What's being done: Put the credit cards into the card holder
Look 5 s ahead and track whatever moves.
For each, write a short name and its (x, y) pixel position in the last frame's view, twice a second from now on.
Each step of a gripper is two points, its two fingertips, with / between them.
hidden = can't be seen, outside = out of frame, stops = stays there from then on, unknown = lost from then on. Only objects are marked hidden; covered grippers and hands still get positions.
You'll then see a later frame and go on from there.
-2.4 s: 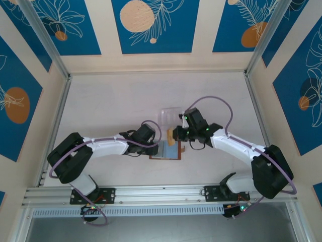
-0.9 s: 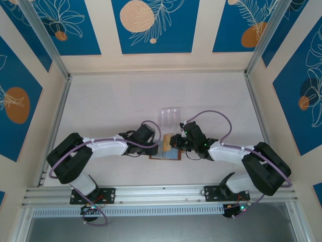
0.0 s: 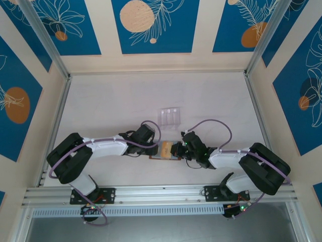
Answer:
gold credit card: (167, 150) (166, 151) (166, 153) (167, 152) (165, 148) (163, 149) (162, 150) (159, 149) (156, 150) stops
robot's left gripper: (151, 150)/(156, 151) (151, 150)/(156, 151) (151, 150)/(156, 151) (151, 150)/(156, 151) (151, 150)/(156, 151) (151, 150)/(156, 151) (151, 150)/(156, 151) (150, 150)/(156, 151) (149, 151)/(155, 151) (146, 151)/(148, 151) (148, 153)/(149, 153)
robot's right gripper: (171, 149)/(172, 149) (171, 151)/(171, 151) (171, 153)/(171, 153) (172, 150)/(172, 151) (169, 147)/(169, 148) (167, 148)/(168, 148) (168, 149)/(168, 149) (165, 149)/(165, 149) (161, 148)/(161, 148) (159, 149)/(160, 149) (158, 149)/(161, 150)

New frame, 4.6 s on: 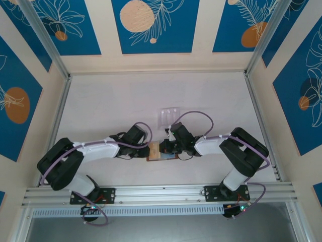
gold credit card: (154, 151) (156, 150) (176, 146) (177, 148) (178, 148) (179, 148) (180, 147) (183, 147) (171, 148) (168, 148) (166, 148)
robot's left gripper: (146, 153)/(148, 153) (148, 152)/(150, 152) (152, 151)/(153, 151) (152, 151)/(153, 151) (153, 150)/(154, 150) (153, 151)/(154, 150) (153, 151)/(154, 150) (153, 151)/(154, 150) (152, 151)/(154, 151) (147, 152)/(149, 152) (161, 144)/(162, 144)
robot's right gripper: (159, 149)/(160, 149) (158, 149)/(161, 150) (164, 142)/(171, 142) (174, 146)/(181, 147) (174, 147)/(185, 147) (180, 147)/(185, 147) (183, 144)/(183, 144) (183, 143)/(183, 143) (165, 144)/(166, 144) (167, 141)/(173, 141) (171, 142)/(176, 142)

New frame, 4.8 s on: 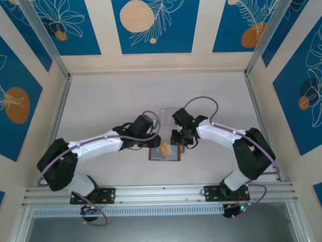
robot's left gripper: (158, 142)/(159, 143) (161, 147)/(162, 147) (161, 146)/(162, 146) (159, 146)/(163, 147) (150, 152)/(155, 153) (153, 150)/(156, 150) stops
robot's right gripper: (173, 143)/(177, 143) (168, 142)/(174, 142) (167, 145)/(169, 145) (169, 143)/(170, 143) (170, 146)/(170, 146) (170, 141)/(171, 142) (172, 142)/(172, 142) (171, 142)/(172, 142) (170, 147)/(170, 147) (167, 146)/(168, 146) (161, 145)/(164, 146)

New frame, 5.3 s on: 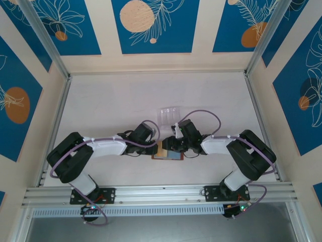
brown leather card holder: (168, 150) (168, 150) (166, 149) (165, 149) (164, 149) (165, 149) (165, 149) (163, 149) (161, 148) (163, 148) (165, 148)
robot's left gripper: (154, 150)/(156, 150) (154, 150)/(156, 151) (148, 152)/(151, 152) (147, 153)/(148, 153) (147, 153)/(148, 153) (147, 153)/(148, 153) (147, 153)/(149, 153) (149, 153)/(150, 153) (144, 154)/(148, 154) (126, 160)/(132, 159) (135, 159)/(141, 159)
robot's right gripper: (162, 146)/(167, 147) (165, 146)/(167, 147) (164, 146)/(164, 146) (162, 147)/(163, 147) (158, 147)/(161, 147) (166, 140)/(175, 139) (182, 147)/(186, 146) (173, 141)/(174, 141) (146, 145)/(151, 146) (147, 137)/(154, 137) (184, 143)/(191, 145)

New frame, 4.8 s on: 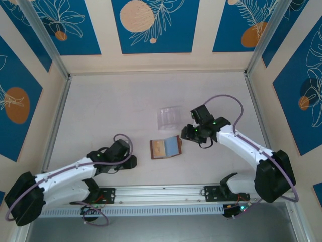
brown leather card holder: (166, 147) (163, 148) (157, 147) (151, 147) (150, 147) (151, 147) (154, 145) (154, 144) (159, 143) (165, 145) (173, 149)
robot's left gripper: (129, 162)/(135, 161) (144, 154)/(149, 154) (144, 154)/(149, 154) (137, 156)/(142, 155) (136, 145)/(139, 145) (143, 145)/(145, 145) (144, 146)/(146, 145) (145, 146)/(146, 145) (145, 146)/(146, 145) (133, 152)/(138, 152) (126, 154)/(132, 153)
robot's right gripper: (183, 136)/(190, 138) (180, 145)/(186, 147) (163, 141)/(168, 144) (147, 142)/(153, 144) (145, 144)/(152, 145) (147, 143)/(154, 144) (151, 143)/(160, 143) (155, 141)/(165, 141) (153, 145)/(154, 145) (189, 140)/(191, 140) (169, 152)/(178, 149)

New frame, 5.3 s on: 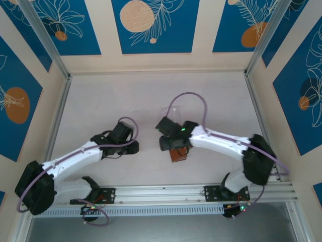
robot's left gripper: (133, 148)/(137, 148) (173, 143)/(175, 143) (173, 146)/(175, 147) stops
robot's right gripper: (164, 145)/(174, 143) (189, 145)/(196, 147) (188, 145)/(192, 146) (190, 145)/(190, 145) (183, 147)/(183, 147) stops

